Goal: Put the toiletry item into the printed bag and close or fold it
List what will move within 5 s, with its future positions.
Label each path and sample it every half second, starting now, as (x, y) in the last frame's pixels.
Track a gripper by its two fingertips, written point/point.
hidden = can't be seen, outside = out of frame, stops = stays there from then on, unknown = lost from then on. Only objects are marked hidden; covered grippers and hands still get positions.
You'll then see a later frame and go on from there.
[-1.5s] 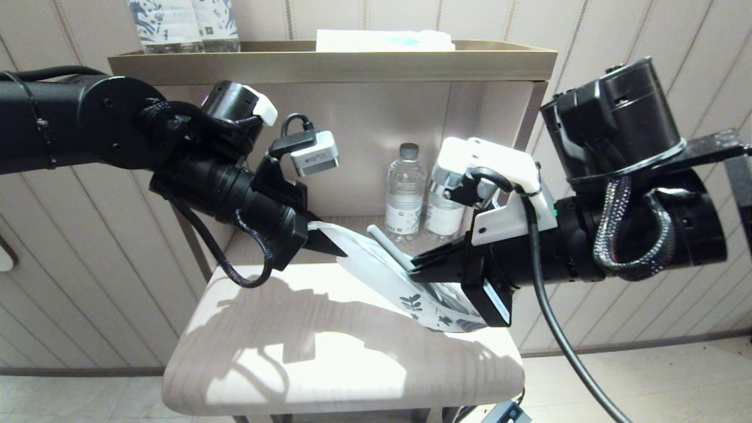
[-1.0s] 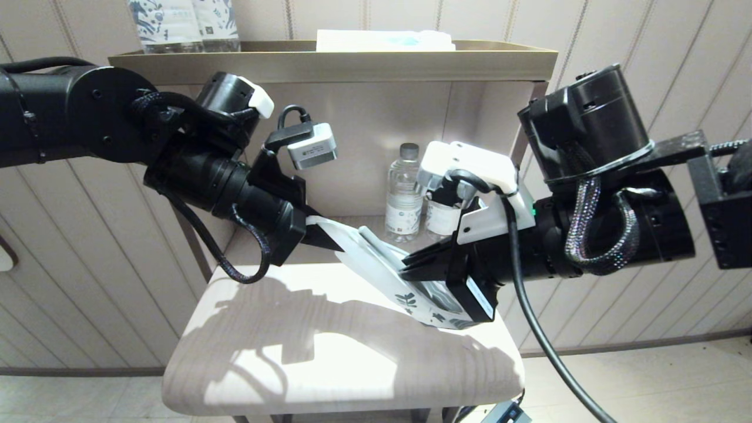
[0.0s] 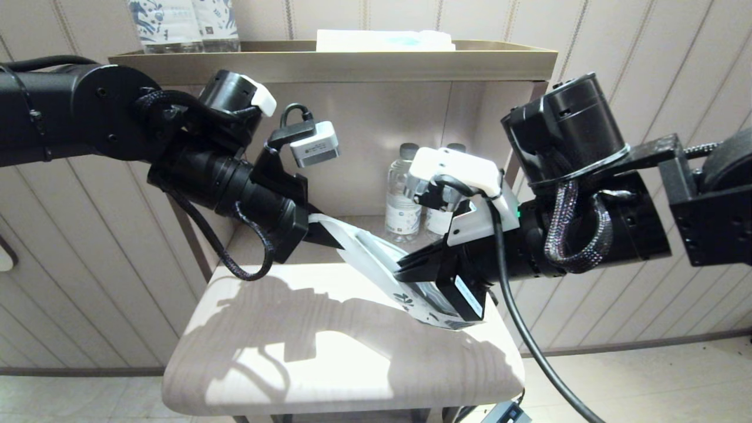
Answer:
robot's right gripper: (396, 273)/(398, 270) (393, 288)/(405, 259) (391, 297)/(413, 241) (390, 294)/(417, 228) (408, 272)/(438, 203) (422, 243)/(455, 198) (414, 218)/(417, 216) (382, 227)/(384, 226) (377, 234)/(378, 233) (383, 245)/(385, 244) (378, 262)/(380, 261)

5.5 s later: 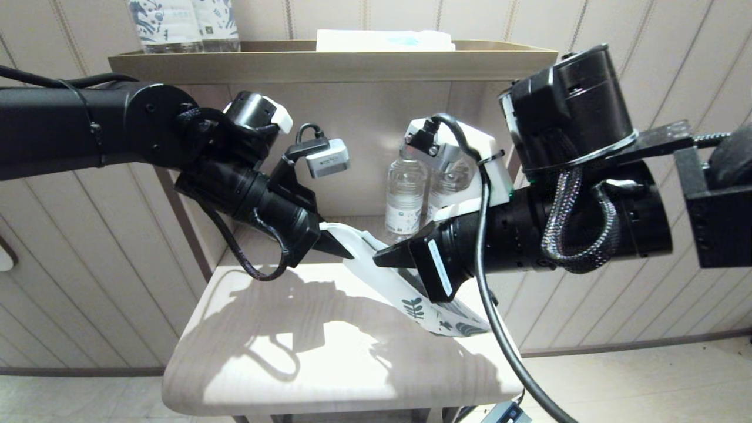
white leaf-printed zip bag: (404, 283) (403, 283) (400, 283) (403, 282) (407, 281) (407, 282) (404, 281) (405, 281) (403, 270) (402, 254) (408, 247)
robot's left gripper: (354, 249)/(354, 250) (354, 249)/(355, 250) (354, 249)/(354, 250) (355, 248)/(356, 249) (356, 249)/(356, 250) (356, 249)/(356, 250) (356, 248)/(356, 250) (356, 249)/(356, 250) (346, 245)/(346, 246) (333, 238)/(333, 239) (338, 237)/(339, 237)
robot's right gripper: (375, 259)/(376, 258) (378, 256)/(380, 255) (378, 255)/(380, 254) (380, 249)/(382, 248) (391, 252)/(392, 250) (393, 260)/(394, 259) (384, 265)/(386, 263) (387, 258)/(388, 257) (451, 225)/(452, 224) (469, 205)/(470, 204) (431, 190)/(433, 189)

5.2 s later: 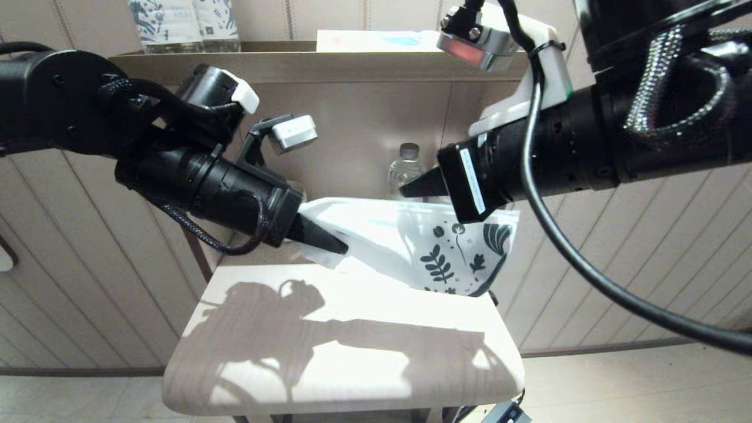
white leaf-printed zip bag: (411, 244) (411, 286) (409, 293) (411, 293) (411, 293) (411, 293) (411, 294) (407, 300) (404, 304) (413, 308) (416, 313)
robot's left gripper: (341, 245)/(342, 245) (343, 274)/(343, 275) (343, 275)/(343, 275) (343, 275)/(343, 275) (344, 276)/(344, 277) stops
robot's right gripper: (402, 191)/(404, 190) (373, 231)/(374, 229) (359, 229)/(360, 227) (351, 240)/(360, 223) (304, 273)/(334, 221) (290, 284)/(324, 221) (285, 282)/(321, 217) (298, 261)/(313, 236) (303, 250)/(304, 248) (325, 244)/(326, 241) (341, 242)/(342, 240)

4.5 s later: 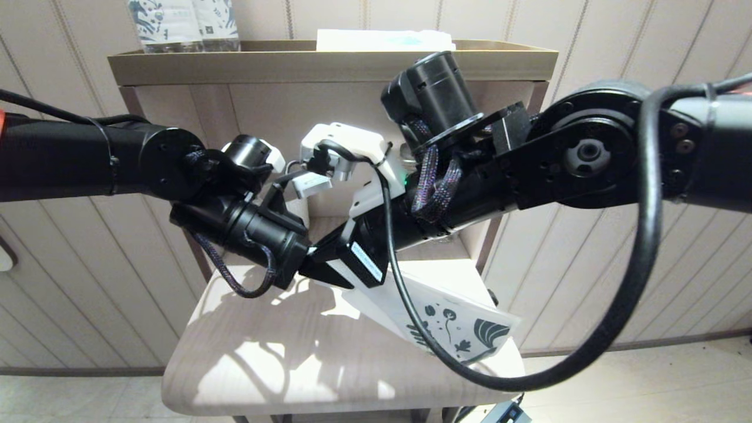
white leaf-printed zip bag: (414, 308) (417, 314) (417, 292) (405, 271) (404, 268) (406, 261) (409, 284) (398, 279) (407, 290) (410, 296) (412, 303)
robot's left gripper: (348, 281)/(348, 282) (348, 280)/(348, 280) (346, 279)/(346, 279) (341, 271)/(342, 272) (340, 271)/(340, 272) (344, 272)/(344, 273) (344, 291)/(344, 292) (331, 278)/(331, 279) (333, 280)/(333, 282) (332, 288)/(332, 289) (331, 291)/(330, 292)
robot's right gripper: (326, 243)/(327, 241) (342, 242)/(343, 240) (350, 236)/(351, 234) (351, 239)/(352, 237) (343, 233)/(344, 231) (338, 229)/(339, 227) (348, 250)/(349, 248) (346, 246)/(347, 243) (335, 249)/(343, 226) (331, 265)/(350, 209) (326, 272)/(349, 202)

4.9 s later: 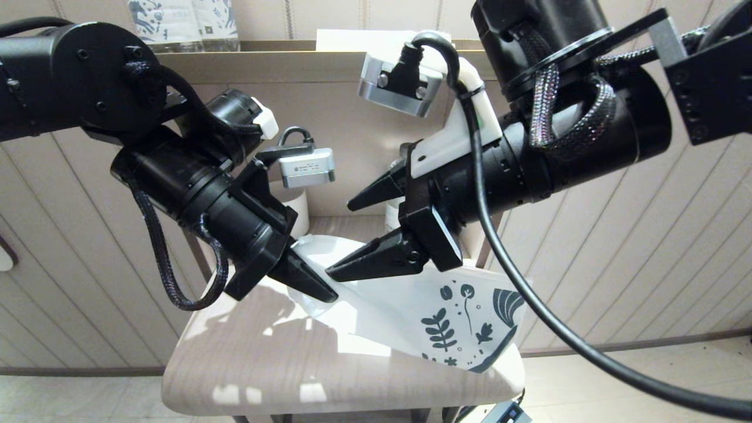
white leaf-printed zip bag: (411, 303) (416, 304) (417, 303) (418, 300) (418, 298) (418, 293) (420, 289) (424, 285) stops
robot's left gripper: (331, 291)/(330, 292) (333, 292)/(333, 293) (337, 291)/(337, 293) (336, 295)/(335, 297) (337, 289)/(337, 290) (335, 280)/(335, 282) (336, 279)/(336, 280) (340, 276)/(340, 277) stops
robot's right gripper: (328, 271)/(351, 203) (304, 276)/(327, 202) (296, 275)/(317, 200) (296, 275)/(314, 202) (302, 273)/(319, 204) (302, 269)/(319, 202) (301, 267)/(317, 202) (293, 264)/(311, 201) (297, 257)/(314, 196) (297, 252)/(314, 191) (294, 249)/(313, 188)

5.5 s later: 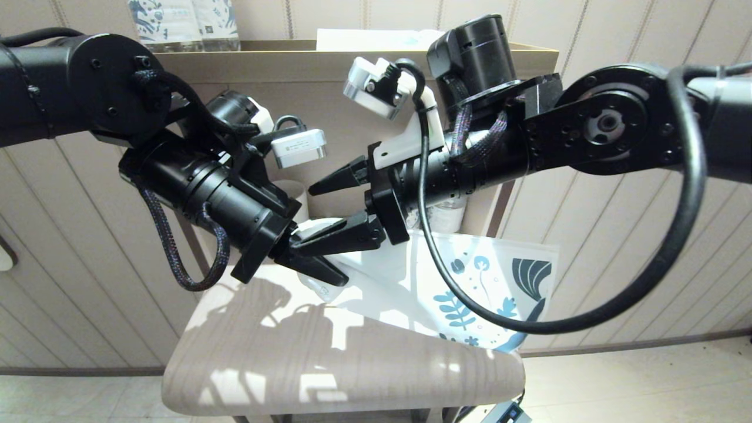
white leaf-printed zip bag: (428, 283) (416, 264) (413, 257) (427, 266) (429, 266) (419, 259) (410, 255) stops
robot's left gripper: (342, 276)/(342, 277) (343, 275)/(343, 276) (344, 274)/(344, 275) (345, 274)/(345, 275) (341, 270)/(341, 271) (338, 266)/(338, 268) (335, 263)/(335, 264) stops
robot's right gripper: (293, 247)/(312, 187) (300, 225)/(309, 198) (304, 210)/(304, 208) (316, 207)/(317, 205) (339, 199)/(339, 197) (359, 196)/(360, 194) (397, 200)/(398, 198) (444, 202)/(444, 200) (486, 212)/(486, 210) (510, 214)/(510, 212) (517, 217)/(517, 215)

